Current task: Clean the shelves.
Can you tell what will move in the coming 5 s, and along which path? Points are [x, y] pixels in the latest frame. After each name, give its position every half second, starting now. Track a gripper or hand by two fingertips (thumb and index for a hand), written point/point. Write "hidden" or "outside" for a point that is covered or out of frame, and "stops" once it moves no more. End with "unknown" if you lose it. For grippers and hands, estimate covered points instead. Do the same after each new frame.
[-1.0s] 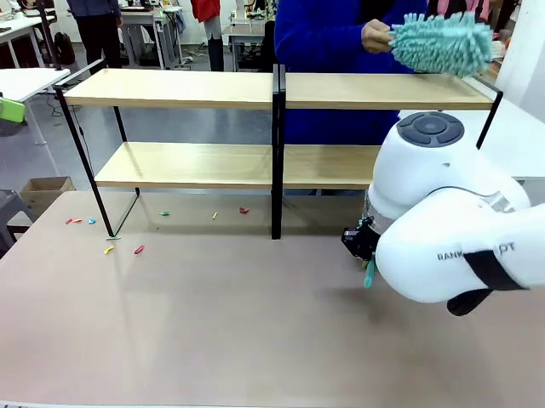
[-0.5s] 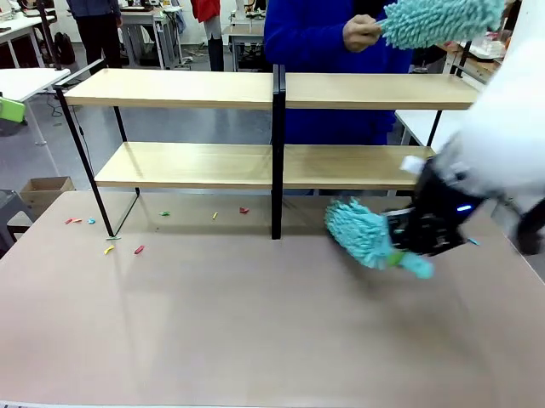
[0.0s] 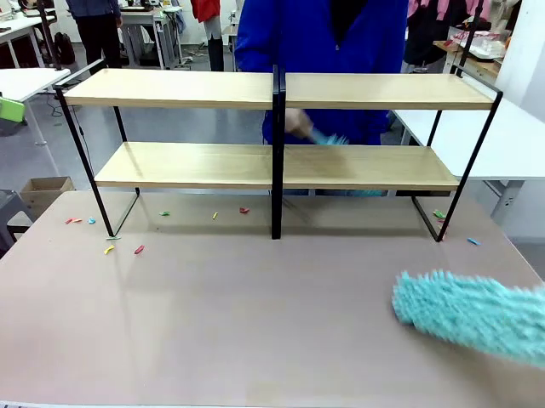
turquoise microfiber duster: [494, 318] [506, 295] [508, 238] [518, 124] hidden hidden hidden [540, 3] [528, 33] [489, 163] [451, 298]
turquoise microfiber duster: [341, 161] hidden hidden [244, 170] [251, 159] [188, 168] [163, 171] [223, 159] [196, 169] [174, 170] [226, 161]
small red scrap: [244, 210] [244, 210] [244, 210] [244, 210] [244, 210] [150, 209] [76, 208] [68, 207] [66, 207] [66, 207] hidden
small yellow scrap: [215, 216] [215, 216] [215, 216] [215, 216] [215, 216] [142, 211] [84, 207] [77, 206] [76, 206] [76, 206] hidden
small green scrap: [164, 213] [164, 213] [164, 213] [164, 213] [164, 213] [144, 214] [129, 215] [129, 215] [129, 215] hidden hidden
human hand: [308, 129]/[302, 137] outside outside [221, 133]/[216, 143] [238, 118]/[231, 127] [208, 124]/[199, 131] [191, 129]/[182, 135] [211, 123]/[206, 132] [203, 127]/[195, 134] [195, 131]/[185, 135] [215, 128]/[207, 133]
robot's left gripper: [21, 115]/[0, 99] [22, 115]/[1, 99] [21, 115]/[1, 99] [21, 115]/[1, 99] [21, 115]/[1, 99] [21, 115]/[1, 99] [21, 115]/[1, 99] [22, 115]/[1, 99] [21, 115]/[0, 99] [82, 193]/[89, 196] [105, 192]/[118, 226]

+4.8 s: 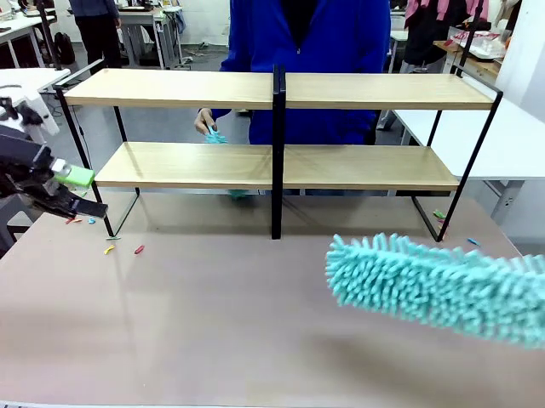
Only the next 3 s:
turquoise microfiber duster: [458, 292] [441, 306] [432, 321] [429, 327] stops
robot's left gripper: [93, 184]/[108, 213] [117, 212]/[125, 246] [107, 199]/[118, 234] stops

